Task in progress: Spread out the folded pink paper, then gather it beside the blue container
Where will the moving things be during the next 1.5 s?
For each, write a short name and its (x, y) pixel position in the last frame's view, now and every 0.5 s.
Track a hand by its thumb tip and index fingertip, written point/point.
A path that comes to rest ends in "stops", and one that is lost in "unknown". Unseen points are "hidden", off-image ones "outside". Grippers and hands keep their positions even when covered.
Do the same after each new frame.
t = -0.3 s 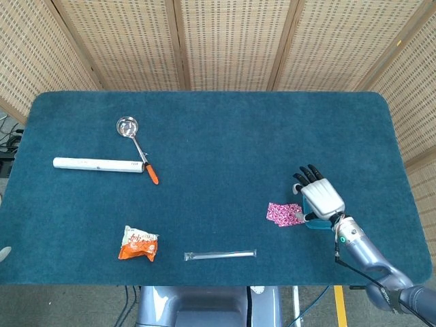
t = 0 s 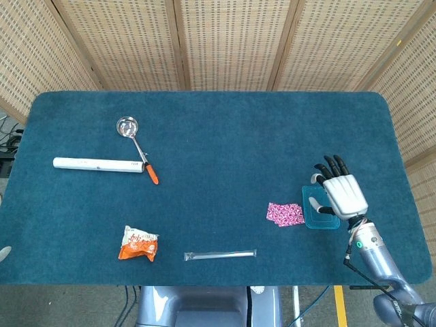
right robot hand: (311, 199)/(313, 181) (349, 202)/(355, 185) (367, 211)/(376, 194) (370, 213)/(378, 196)

